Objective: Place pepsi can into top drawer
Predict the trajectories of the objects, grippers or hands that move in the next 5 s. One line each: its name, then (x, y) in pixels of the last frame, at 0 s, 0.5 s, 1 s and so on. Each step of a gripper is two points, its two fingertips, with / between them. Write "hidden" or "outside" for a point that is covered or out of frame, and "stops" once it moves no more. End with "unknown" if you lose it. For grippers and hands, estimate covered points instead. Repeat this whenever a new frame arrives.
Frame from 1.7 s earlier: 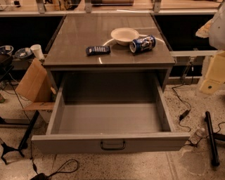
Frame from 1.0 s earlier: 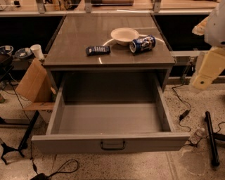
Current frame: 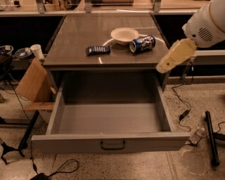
robot gripper with yellow fingers: (160, 71)/(158, 67) (154, 65)/(153, 62) (149, 59)/(149, 56) (145, 57)/(145, 54) (140, 55)/(141, 52) (136, 52)/(136, 49) (131, 49)/(131, 46) (124, 47)/(125, 44) (120, 47)/(122, 44) (119, 47)/(122, 43) (120, 47)/(124, 43)

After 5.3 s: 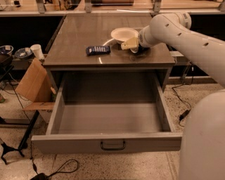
blue pepsi can: (141, 44) (141, 43) (143, 43) (147, 41) (151, 40) (155, 41) (162, 43) (161, 56) (154, 71) (144, 85) (138, 89)
robot gripper with yellow fingers: (122, 47)/(126, 42) (125, 46)/(131, 41) (130, 44)/(138, 40) (137, 43)/(143, 38) (142, 43)/(148, 37) (148, 43)/(153, 38) (156, 45)/(161, 39) (158, 58)/(161, 52) (153, 73)/(157, 67) (147, 86)/(150, 81) (141, 89)/(144, 85)

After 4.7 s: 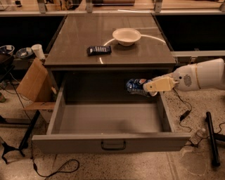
blue pepsi can: (141, 88) (136, 90) (134, 95) (131, 100) (130, 102) (131, 101) (138, 104) (143, 107) (140, 109) stops
robot gripper with yellow fingers: (144, 88)/(148, 83) (139, 90)/(142, 86) (136, 93)/(139, 90) (133, 98)/(136, 94) (132, 99)/(135, 96) (133, 99)/(135, 95) (134, 98)/(135, 95) (136, 96)/(137, 93) (141, 91)/(142, 88) (146, 87)/(147, 84) (150, 85)/(151, 83)

